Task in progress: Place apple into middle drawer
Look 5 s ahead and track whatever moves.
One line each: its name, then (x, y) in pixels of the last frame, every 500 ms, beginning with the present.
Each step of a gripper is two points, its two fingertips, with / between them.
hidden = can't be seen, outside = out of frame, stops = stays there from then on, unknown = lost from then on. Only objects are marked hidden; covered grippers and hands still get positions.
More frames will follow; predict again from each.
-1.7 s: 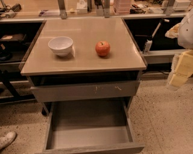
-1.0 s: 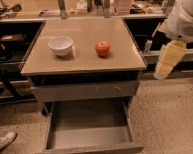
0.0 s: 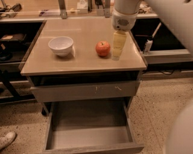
robot gripper with yellow fingers: (115, 59)/(117, 27) (110, 57)/(111, 27) (106, 55)/(108, 27) (104, 54)/(106, 28) (102, 54)/(104, 29) (100, 56)/(103, 31) (101, 58)/(103, 34) (102, 59)/(104, 38) (102, 59)/(104, 42) (103, 58)/(104, 46) (105, 56)/(106, 44)

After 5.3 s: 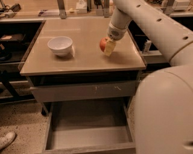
red apple: (107, 45) (116, 43) (120, 47) (120, 53) (118, 67) (112, 88) (109, 93) (105, 102) (101, 110) (98, 114) (92, 119)
robot gripper with yellow fingers: (107, 55)/(108, 43) (114, 56)/(114, 42) (116, 61)/(117, 45) (116, 67)/(117, 51) (113, 81)/(114, 64) (107, 101)/(108, 84) (105, 106)/(106, 89) (101, 114)/(102, 98) (96, 122)/(98, 108) (93, 125)/(94, 111) (86, 127)/(87, 115)

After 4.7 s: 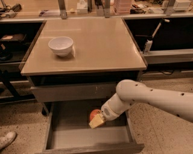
red apple: (96, 116) (89, 120) (85, 121) (83, 122) (80, 123) (79, 124) (79, 127) (79, 129) (79, 130) (79, 130) (76, 132)
robot gripper with yellow fingers: (91, 126)/(93, 113) (83, 128)/(85, 116) (79, 129)/(81, 118) (77, 129)/(79, 119) (74, 129)/(76, 120) (73, 130)/(75, 121) (72, 132)/(75, 123) (72, 134)/(75, 125) (72, 134)/(75, 125) (72, 134)/(75, 125) (69, 133)/(74, 126)

